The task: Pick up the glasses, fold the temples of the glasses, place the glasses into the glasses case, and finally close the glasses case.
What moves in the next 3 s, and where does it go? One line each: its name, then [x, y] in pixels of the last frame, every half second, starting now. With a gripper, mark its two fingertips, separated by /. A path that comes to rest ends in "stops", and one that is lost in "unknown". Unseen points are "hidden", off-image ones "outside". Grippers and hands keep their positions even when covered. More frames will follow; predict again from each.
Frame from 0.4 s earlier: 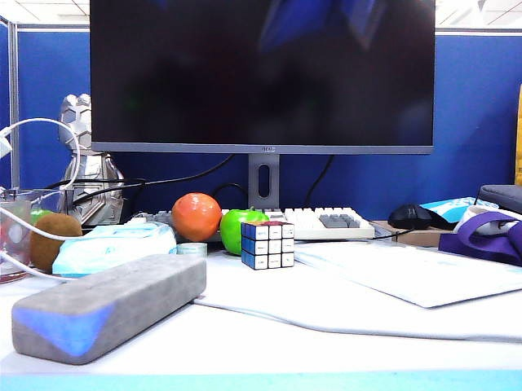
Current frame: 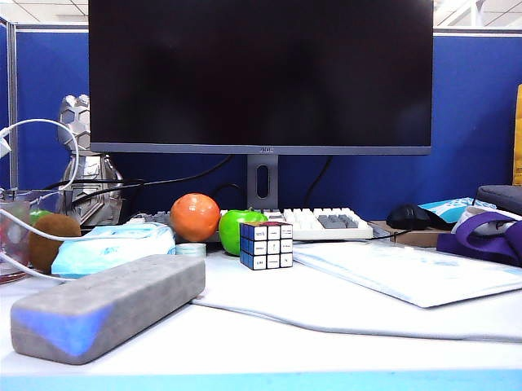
robot's right gripper: outside [441, 81]/[444, 82] [490, 239]/[493, 239] [507, 274]/[510, 274] [507, 275]/[510, 274] [506, 275]/[509, 274] outside

